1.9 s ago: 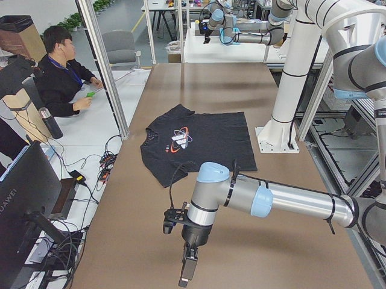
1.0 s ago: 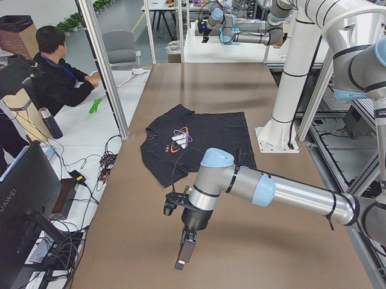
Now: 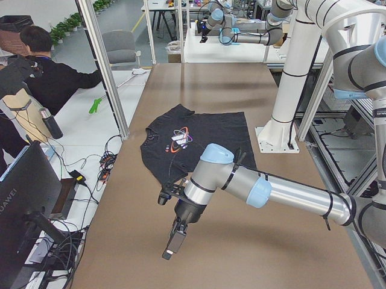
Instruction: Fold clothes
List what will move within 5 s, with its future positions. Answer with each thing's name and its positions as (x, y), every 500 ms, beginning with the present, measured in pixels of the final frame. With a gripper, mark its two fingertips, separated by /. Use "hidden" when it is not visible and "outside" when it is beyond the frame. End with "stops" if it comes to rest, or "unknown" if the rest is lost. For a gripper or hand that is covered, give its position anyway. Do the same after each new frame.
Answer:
left gripper: (165, 259)/(168, 253) (155, 241)/(157, 236) (144, 224)/(146, 219) (142, 209)/(143, 204) (154, 198)/(156, 193) (159, 193)/(160, 190) (160, 191)/(162, 189) (161, 188)/(163, 186) (160, 179)/(162, 177) (159, 168)/(161, 167) (161, 152)/(163, 151)
right gripper: (200, 43)/(204, 42) (192, 59)/(196, 58) (185, 76)/(188, 74) (180, 89)/(183, 87) (180, 96)/(183, 94) (180, 98)/(184, 96) stops

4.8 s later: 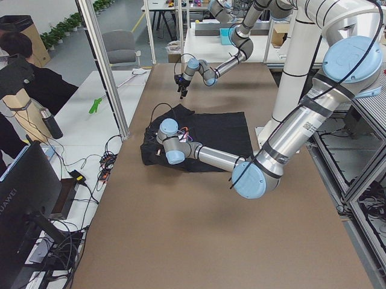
left gripper: (157, 155)/(159, 154) (165, 147)/(167, 146) (169, 143)/(171, 142) (171, 142)/(173, 140) (172, 142)/(173, 141) (172, 142)/(174, 141) (172, 143)/(174, 141) (172, 142)/(174, 141) (172, 142)/(174, 141) (168, 146)/(170, 144) (164, 151)/(165, 148)
right gripper: (181, 99)/(185, 97) (181, 99)/(185, 97) (181, 100)/(184, 97) (180, 100)/(184, 97) (180, 103)/(184, 100) (180, 106)/(184, 104) (180, 108)/(183, 107) (180, 106)/(182, 105) (179, 104)/(181, 104) (179, 109)/(181, 109) (179, 115)/(181, 115)

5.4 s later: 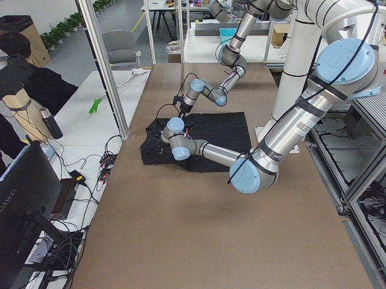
left gripper: (160, 154)/(162, 151) (162, 153)/(163, 149) (184, 155)/(185, 151) (206, 156)/(206, 152) (228, 158)/(228, 154) (249, 167)/(249, 164) (254, 171)/(253, 167) (259, 174)/(258, 170) (260, 176)/(259, 172) (259, 175)/(258, 171) (258, 173)/(257, 170)
right gripper: (179, 119)/(180, 119) (179, 120)/(182, 120) (192, 117)/(195, 117) (206, 115)/(208, 114) (219, 112)/(221, 111) (233, 108)/(236, 108) (237, 107)/(240, 107) (241, 106)/(245, 107) stops

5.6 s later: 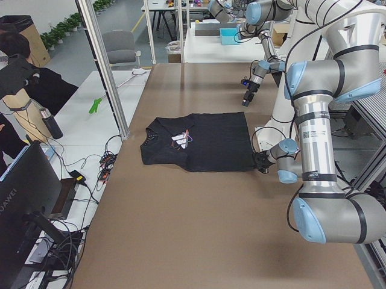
black t-shirt: (198, 143) (198, 143) (198, 143) (198, 143) (198, 143) (198, 143) (195, 141) (191, 139) (187, 137) (200, 136) (212, 136)
left gripper: (256, 170)/(256, 169) (256, 170)/(256, 168) (256, 169)/(256, 167) (256, 169)/(256, 167) (256, 169)/(256, 167) (256, 169)/(256, 167) (246, 159)/(247, 158) (236, 150)/(237, 149) (227, 141)/(228, 140) (242, 136)/(243, 135) (254, 133)/(255, 132)
right gripper: (243, 105)/(247, 107) (242, 107)/(246, 108) (242, 109)/(245, 110) (241, 111)/(244, 111) (242, 112)/(244, 112) (242, 113)/(244, 113) (236, 104)/(238, 104) (229, 96)/(231, 96) (222, 87)/(224, 87) (241, 87)/(243, 87) (256, 88)/(258, 88)

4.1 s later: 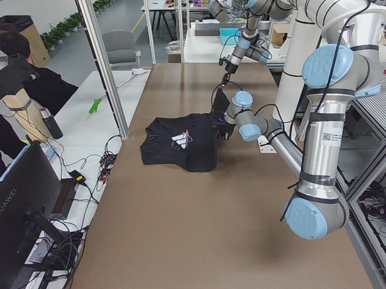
black t-shirt: (187, 137) (202, 136) (212, 136) (212, 138) (209, 138) (205, 137) (202, 140) (200, 142) stops
left gripper: (226, 140)/(227, 138) (244, 136)/(245, 135) (253, 134)/(254, 133) (241, 136)/(243, 135) (224, 138)/(226, 137) (204, 140)/(205, 139) (188, 145)/(189, 144) (181, 152)/(182, 150) (177, 159)/(178, 156) (186, 167)/(186, 163) (202, 175)/(202, 171)
right gripper: (221, 86)/(223, 86) (244, 87)/(245, 87) (255, 88)/(257, 88) (244, 86)/(246, 86) (229, 88)/(231, 88) (211, 90)/(213, 90) (204, 96)/(205, 96) (199, 100)/(201, 100) (196, 104)/(198, 104) (196, 106)/(198, 106) (198, 106)/(200, 106)

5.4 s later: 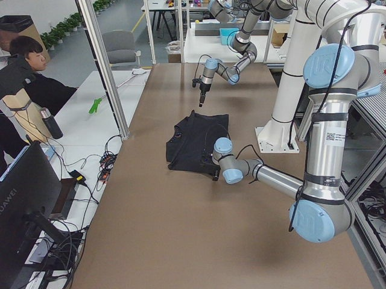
black t-shirt: (198, 143) (198, 143) (198, 143) (194, 142) (188, 141) (183, 141) (177, 140) stops
left gripper: (214, 181)/(213, 177) (213, 180)/(212, 177) (213, 177)/(214, 176) (197, 177)/(199, 175) (179, 175)/(180, 174) (164, 166)/(165, 165) (149, 158)/(151, 157) (137, 154)/(139, 153) (132, 162)/(134, 160) (133, 161)/(136, 160) (136, 160)/(139, 159)
right gripper: (200, 107)/(201, 107) (200, 107)/(201, 107) (200, 107)/(201, 107) (200, 107)/(201, 107) (200, 107)/(201, 107) (200, 108)/(202, 108) (200, 108)/(202, 108) (199, 109)/(202, 109) (199, 111)/(201, 111) (197, 114)/(199, 115) (195, 118)/(198, 120)

